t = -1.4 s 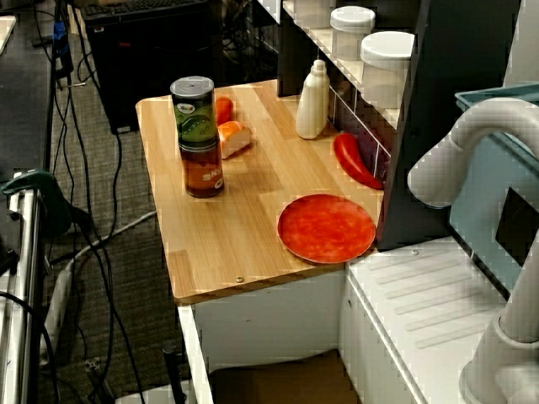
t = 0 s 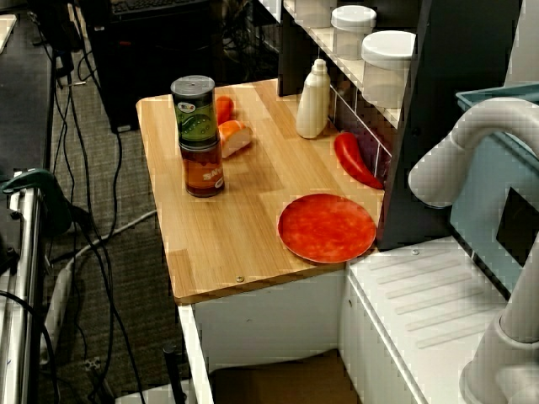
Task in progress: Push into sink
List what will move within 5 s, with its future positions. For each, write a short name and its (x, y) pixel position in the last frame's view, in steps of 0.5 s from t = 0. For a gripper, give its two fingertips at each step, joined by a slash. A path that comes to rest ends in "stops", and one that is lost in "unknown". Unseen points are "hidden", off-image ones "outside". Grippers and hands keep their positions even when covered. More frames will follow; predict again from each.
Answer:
black robot gripper: (52, 46)/(74, 35) (76, 56)/(100, 44) (100, 67)/(127, 54) (124, 83)/(152, 69) (148, 104)/(177, 89) (168, 120)/(197, 105) (177, 126)/(205, 112) (161, 118)/(191, 104) (161, 117)/(190, 103) (161, 126)/(190, 112) (163, 139)/(192, 125)

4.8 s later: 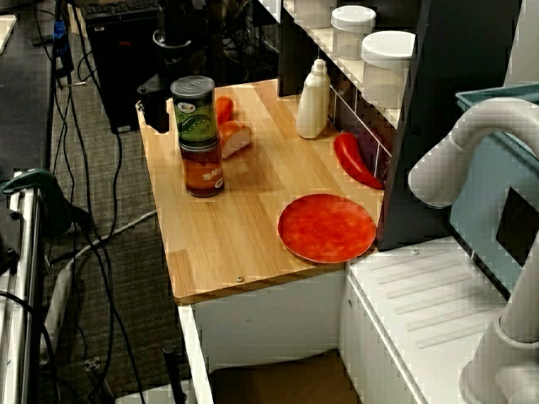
green can: (195, 112) (197, 118) (209, 133) (224, 151) (240, 167) hidden hidden hidden hidden hidden hidden
orange can: (202, 166) (205, 171) (212, 185) (217, 195) (218, 194) (220, 197) (233, 214) (254, 234) (260, 241) stops
red plate: (326, 228) (326, 228) (326, 228) (326, 228) (323, 220) (318, 204) stops
black robot gripper: (161, 131)/(190, 117) (167, 153)/(197, 138) (173, 170)/(204, 155) (177, 183)/(208, 167) (176, 190)/(207, 174) (171, 202)/(202, 186) (178, 219)/(209, 204) (188, 240)/(221, 225) (177, 259)/(211, 245) (170, 256)/(204, 242) (167, 225)/(200, 209)

